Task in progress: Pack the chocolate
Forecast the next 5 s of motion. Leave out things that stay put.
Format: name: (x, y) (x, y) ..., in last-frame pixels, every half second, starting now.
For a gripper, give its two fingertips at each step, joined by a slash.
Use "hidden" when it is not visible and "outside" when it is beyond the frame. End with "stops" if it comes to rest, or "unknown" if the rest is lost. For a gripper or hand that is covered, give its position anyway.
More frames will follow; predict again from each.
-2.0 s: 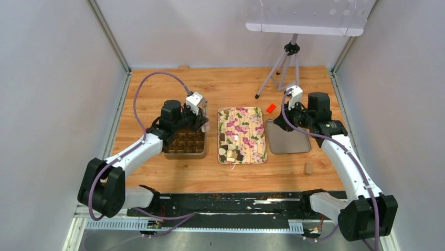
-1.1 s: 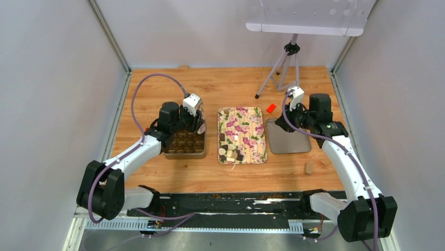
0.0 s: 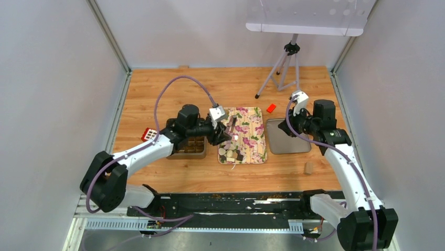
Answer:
pink-tipped tongs: (231, 130) (238, 142) (241, 149) (241, 149) (241, 149) (241, 149) (242, 134) (246, 97) (248, 85) (249, 90) (246, 108)
robot's left gripper: (227, 129)/(231, 137) (233, 133)/(236, 142) (242, 132)/(243, 140) (246, 140)/(247, 146) (247, 140)/(248, 145) (244, 144)/(244, 148) (245, 139)/(245, 139) (246, 81)/(246, 81) (249, 78)/(249, 78) (251, 77)/(252, 78) (218, 93)/(221, 107)
robot's right gripper: (278, 126)/(279, 125) (279, 127)/(280, 126) (277, 129)/(279, 128) (278, 131)/(280, 130) (278, 134)/(280, 133) (278, 134)/(279, 133) (276, 134)/(278, 133) (258, 104)/(262, 101) (246, 93)/(248, 91) (244, 97)/(244, 96) (246, 124)/(246, 124)

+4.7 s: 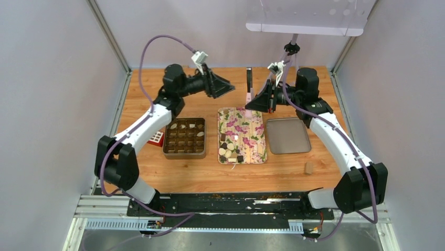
pink-tipped tongs: (249, 93) (244, 118) (239, 126) (239, 125) (240, 124) (237, 123) (229, 122) (229, 124) (230, 131) (230, 134) (221, 131)
white chocolate: (232, 147) (232, 147) (232, 147) (232, 147) (232, 147) (232, 147) (232, 147) (232, 147) (232, 147) (232, 147) (221, 143)
robot's left gripper: (230, 82)/(235, 86) (227, 102)/(226, 121) (237, 114)/(234, 131) (241, 117)/(237, 130) (242, 118)/(240, 127) (238, 119)/(238, 123) (229, 124)/(231, 129) (229, 125)/(234, 132) (229, 131)/(234, 139) (231, 135)/(233, 140) (232, 130)/(234, 134)
robot's right gripper: (245, 106)/(245, 105) (244, 132)/(244, 132) (243, 138)/(243, 137) (242, 133)/(242, 133) (241, 131)/(241, 131) (257, 138)/(257, 127) (267, 148)/(270, 138) stops

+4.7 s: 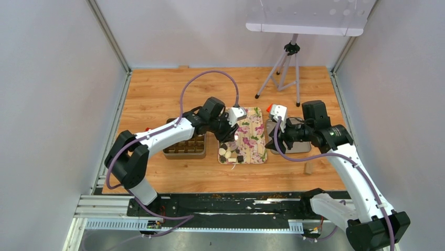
pink-tipped tongs: (230, 135) (212, 128) (194, 121) (190, 120) (197, 121) (223, 136) (226, 138) (225, 139) (225, 139) (225, 139) (223, 135)
white chocolate: (232, 147) (212, 140) (193, 133) (190, 133) (191, 134) (191, 134) hidden hidden hidden hidden hidden
robot's left gripper: (232, 136)/(234, 140) (219, 117)/(222, 121) (187, 120)/(191, 123) (186, 122)/(191, 126) (195, 121)/(198, 124) (223, 136)/(225, 143) (223, 135)/(226, 144) (222, 137)/(225, 146) (223, 141)/(225, 146) stops

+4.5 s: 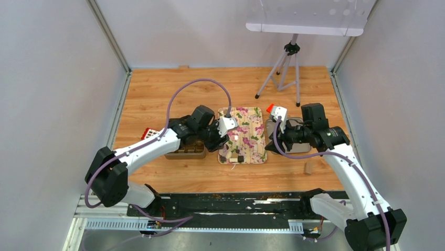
pink-tipped tongs: (225, 139) (223, 135) (222, 131) (195, 117) (181, 117) (182, 119) (215, 126) (252, 125) stops
round white chocolate: (222, 151) (222, 147) (222, 143) (195, 129) (181, 131) (182, 134) (182, 135) (182, 135) (182, 135) hidden hidden
brown rectangular chocolate: hidden hidden (222, 137) (222, 137) (222, 137) (222, 137) (229, 141) (241, 149) (241, 149) (243, 149) (246, 149)
robot's left gripper: (220, 139)/(224, 148) (222, 141)/(224, 148) (223, 133)/(225, 139) (191, 118)/(196, 123) (176, 120)/(181, 125) (176, 118)/(184, 124) (200, 119)/(204, 125) (217, 127)/(220, 135) (214, 128)/(217, 138) (208, 132)/(210, 143) (209, 134)/(210, 145)
robot's right gripper: (265, 148)/(268, 139) (265, 148)/(268, 139) (265, 148)/(268, 139) (264, 147)/(267, 138) (263, 147)/(266, 138) (263, 147)/(266, 138) (264, 146)/(267, 137) (268, 141)/(273, 133) (259, 135)/(262, 131) (255, 126)/(258, 123) (254, 124)/(254, 124)

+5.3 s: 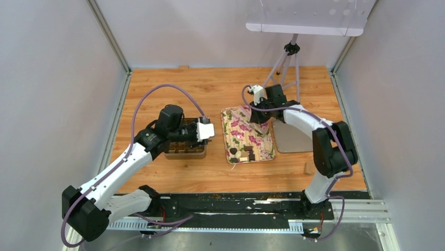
pink-tipped tongs: (253, 120) (247, 118) (246, 122) (244, 126) (242, 127) (242, 128) (241, 127) (239, 124) (238, 121) (237, 120) (245, 126)
robot's left gripper: (210, 129)/(212, 141) (227, 124)/(225, 136) (230, 124)/(228, 134) (226, 121)/(226, 132) (233, 127)/(232, 133) (232, 131)/(232, 134) (231, 132)/(230, 133) (228, 128)/(228, 128) (229, 125)/(229, 125) (229, 124)/(229, 124) (218, 126)/(218, 135)
robot's right gripper: (251, 120)/(251, 120) (251, 123)/(251, 122) (250, 126)/(250, 125) (249, 127)/(250, 127) (248, 130)/(248, 129) (248, 129)/(248, 129) (247, 131)/(248, 127) (244, 134)/(248, 115) (242, 130)/(244, 113) (243, 127)/(244, 120) (249, 131)/(250, 127)

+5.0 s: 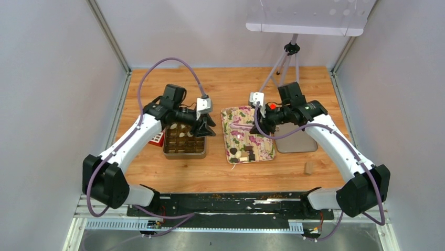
pink-tipped tongs: (245, 126) (254, 134) (250, 137) (243, 117) (247, 104) (240, 114) (232, 126) (233, 123) (237, 115) (237, 109) (240, 110)
robot's left gripper: (215, 126)/(215, 134) (189, 120)/(195, 127) (199, 118)/(209, 134) (227, 113)/(232, 132) (244, 114)/(243, 119) (230, 122)/(231, 125) (220, 130)/(220, 134) (222, 127)/(221, 133) (224, 97)/(229, 114) (232, 110)/(232, 122) (236, 114)/(234, 123)
robot's right gripper: (250, 132)/(251, 128) (257, 142)/(259, 136) (252, 142)/(253, 139) (242, 122)/(242, 119) (239, 113)/(240, 108) (254, 129)/(258, 114) (244, 134)/(244, 116) (239, 130)/(240, 126) (249, 122)/(249, 119) (248, 114)/(248, 112) (249, 120)/(249, 117)

